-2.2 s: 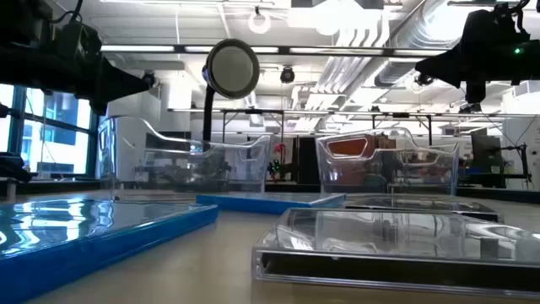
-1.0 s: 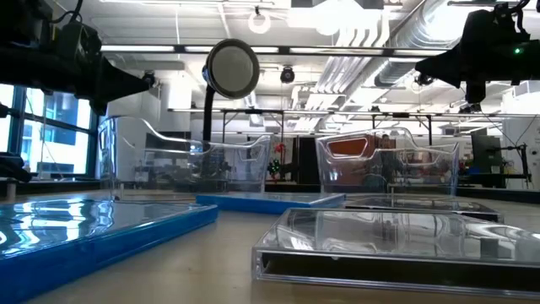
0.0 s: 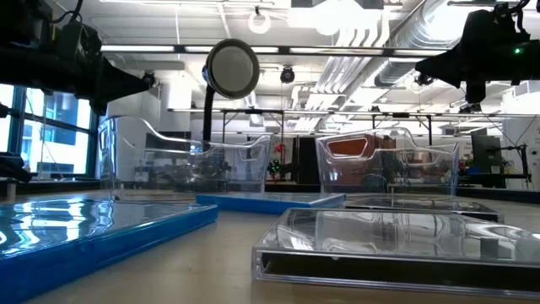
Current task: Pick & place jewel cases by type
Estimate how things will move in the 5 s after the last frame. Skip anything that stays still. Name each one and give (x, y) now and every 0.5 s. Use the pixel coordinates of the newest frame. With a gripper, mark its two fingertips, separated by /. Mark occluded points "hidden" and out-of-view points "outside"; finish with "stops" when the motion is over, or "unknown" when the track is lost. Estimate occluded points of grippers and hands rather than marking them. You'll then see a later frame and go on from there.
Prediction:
robot's left gripper: (144, 74)/(144, 74) (144, 74)/(144, 74) (144, 74)/(144, 74) (144, 74)/(144, 74) (144, 74)/(144, 74) (144, 74)/(144, 74) (145, 63)/(145, 63) (142, 31)/(141, 28) (140, 23)/(137, 14) (145, 5)/outside (143, 5)/outside
robot's right gripper: (416, 66)/(416, 66) (416, 66)/(416, 66) (416, 66)/(416, 66) (416, 66)/(416, 66) (416, 66)/(416, 66) (416, 65)/(416, 65) (426, 37)/(426, 37) (428, 34)/(428, 34) (425, 25)/(425, 25) (417, 46)/(417, 46) (416, 47)/(416, 47)

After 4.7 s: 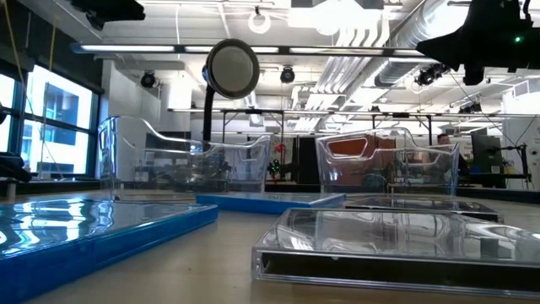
robot's right gripper: (417, 45)/(417, 45) (415, 43)/(415, 43) (416, 35)/(416, 35) (416, 45)/(416, 45) (416, 45)/(416, 45) (413, 45)/(414, 49) (398, 43)/(397, 48) (357, 1)/(351, 8) (331, 21)/(329, 29) (324, 53)/(322, 63) (326, 74)/(326, 83)

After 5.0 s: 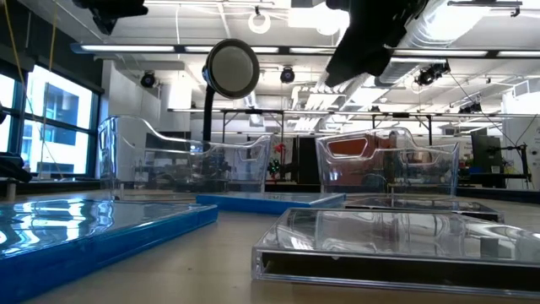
robot's left gripper: outside (166, 20)/(162, 10) (174, 25)/(171, 16) (176, 21)/(173, 13) outside (150, 24)/(141, 13) outside (125, 9)/outside outside outside outside
robot's right gripper: (326, 74)/(326, 83) (350, 96)/(352, 104) (517, 124)/(516, 129) outside outside (497, 112)/(501, 125) (327, 90)/(333, 109) (247, 114)/(252, 126) (210, 99)/(217, 121) (193, 124)/(207, 150) (176, 124)/(195, 144)

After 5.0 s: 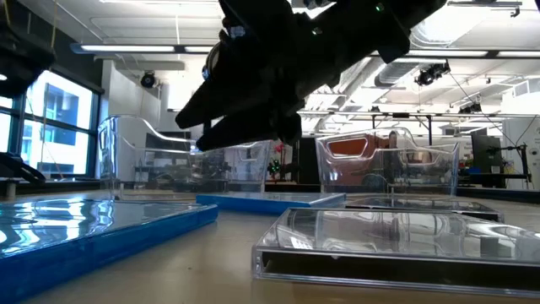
robot's right gripper: (176, 124)/(195, 144) (178, 150)/(197, 166) (169, 149)/(188, 167) (167, 144)/(187, 163) (153, 120)/(175, 144) (77, 88)/(112, 115) (138, 161)/(163, 170) (156, 176)/(175, 192) (155, 173)/(173, 193) (156, 181)/(175, 200) (155, 197)/(174, 215)

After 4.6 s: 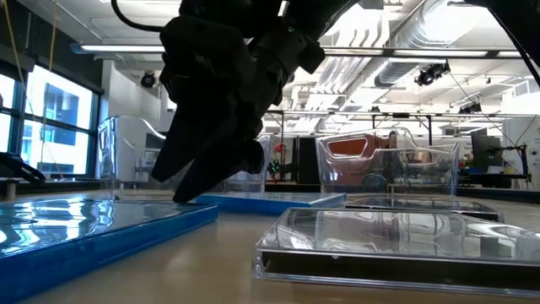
blue plastic disc case: (74, 236) (77, 236) (80, 235) (83, 231) (73, 189) (73, 160) (90, 119) (99, 117) (98, 126) (97, 121) (99, 121)
robot's right gripper: (155, 180)/(173, 199) (155, 199)/(174, 218) (134, 177)/(152, 207) (131, 165)/(148, 197) (118, 94)/(132, 136) (107, 72)/(121, 122) (72, 17)/(91, 91) (88, 61)/(102, 106) (97, 78)/(102, 93) (100, 59)/(109, 90) (100, 63)/(106, 83)

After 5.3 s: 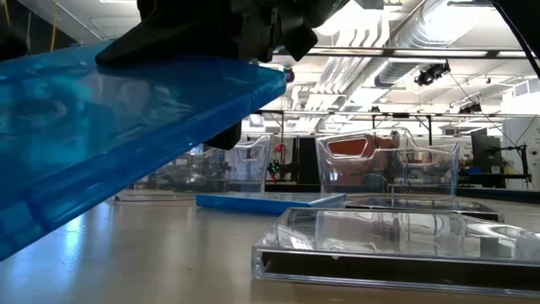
blue plastic disc case: (100, 123) (105, 21) (246, 30) (372, 73) (381, 120) (388, 148) (388, 158) (387, 168) (387, 181) (393, 194) (393, 194)
clear jewel case with black tray: (422, 209) (422, 209) (422, 209) (422, 209) (422, 209) (423, 209) (424, 209) (430, 210) (438, 212) (447, 213) (447, 213)
robot's right gripper: (103, 65)/(106, 75) outside outside (358, 51)/(359, 51) (369, 108)/(370, 109) (372, 129)/(373, 130) (374, 144)/(377, 147) (369, 139)/(377, 148) (388, 173)/(398, 177) (368, 147)/(378, 151) (329, 83)/(333, 93)

